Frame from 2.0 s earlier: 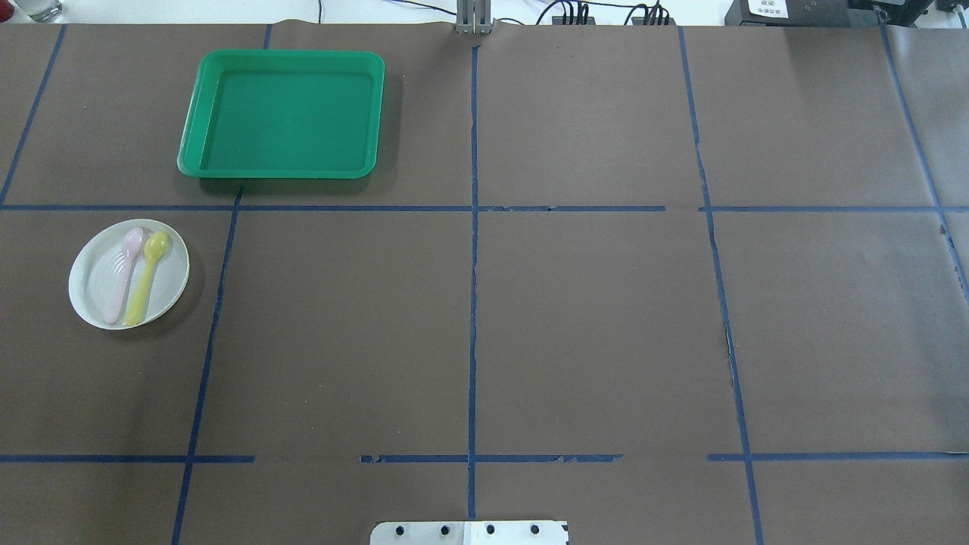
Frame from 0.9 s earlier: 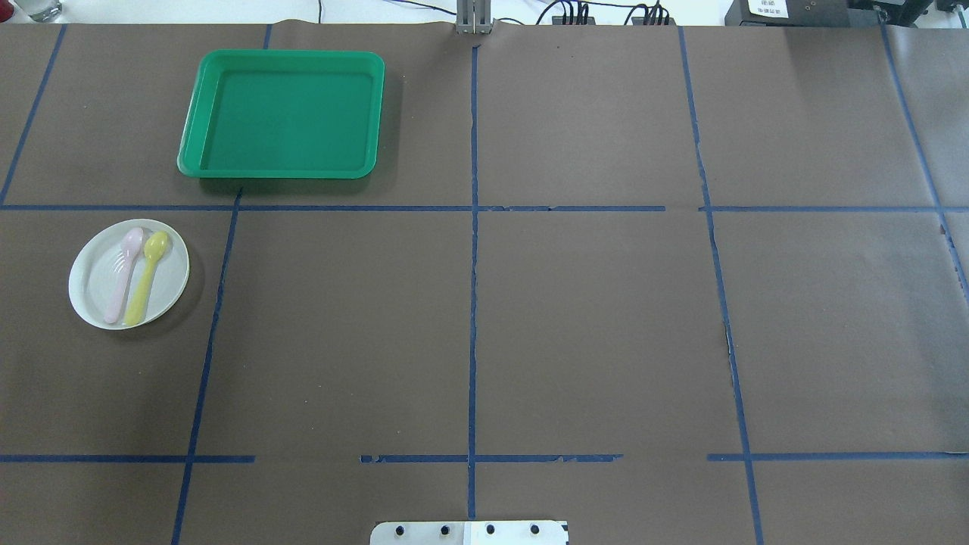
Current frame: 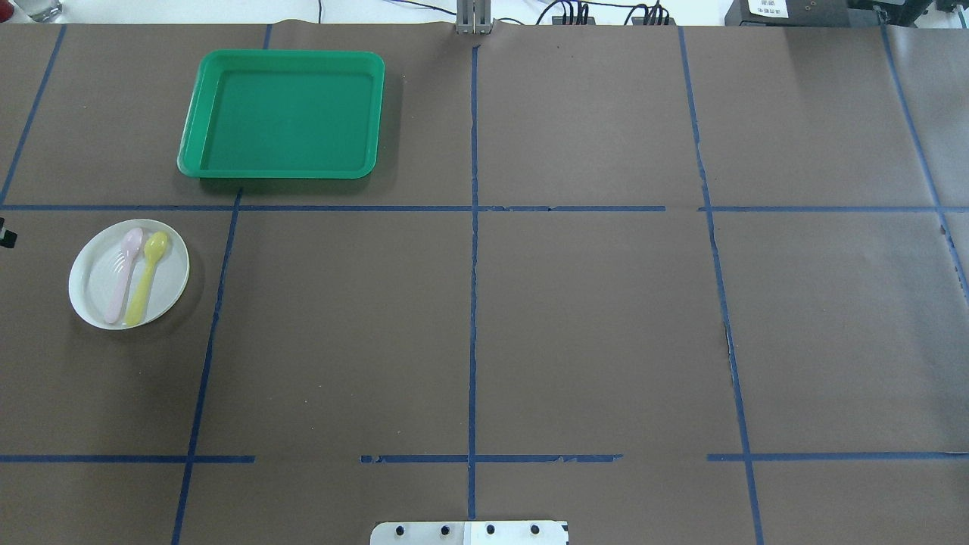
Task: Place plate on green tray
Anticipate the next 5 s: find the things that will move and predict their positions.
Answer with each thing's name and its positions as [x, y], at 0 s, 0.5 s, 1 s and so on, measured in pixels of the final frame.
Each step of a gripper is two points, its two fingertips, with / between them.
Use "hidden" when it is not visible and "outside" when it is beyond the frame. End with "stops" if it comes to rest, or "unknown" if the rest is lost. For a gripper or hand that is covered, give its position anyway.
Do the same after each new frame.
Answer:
white plate with two spoons: [129, 274] [129, 274] [129, 274] [129, 274] [129, 274] [131, 274] [132, 276] [125, 275] [124, 240] [154, 184] [221, 132]
black robot gripper: [15, 241]/[5, 247] [55, 253]/[41, 257] [77, 258]/[61, 262] [98, 263]/[81, 268] [105, 268]/[87, 272] [98, 270]/[86, 273] [90, 272]/[84, 275] [73, 267]/[69, 270] [71, 238]/[67, 241] [99, 190]/[96, 193] [169, 143]/[166, 147]

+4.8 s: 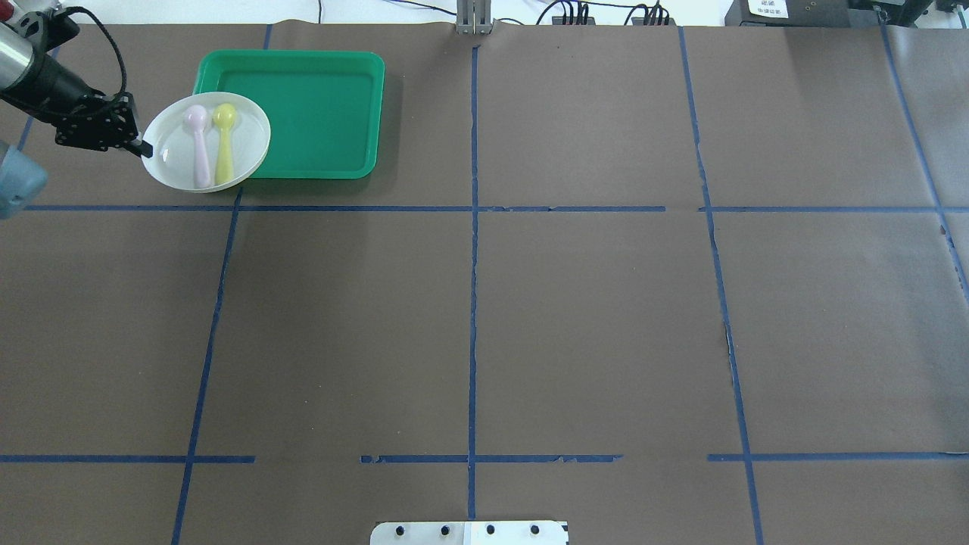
white plate with two spoons: [206, 142] [252, 111] [276, 112] [283, 121] stops
black robot gripper: [151, 150]/[148, 154] [204, 129]/[201, 132] [233, 137]/[230, 140] [242, 135]/[229, 150] [240, 116]/[204, 147] [196, 104]/[148, 133] [97, 113]/[60, 137] [29, 121]/[0, 142] outside outside outside

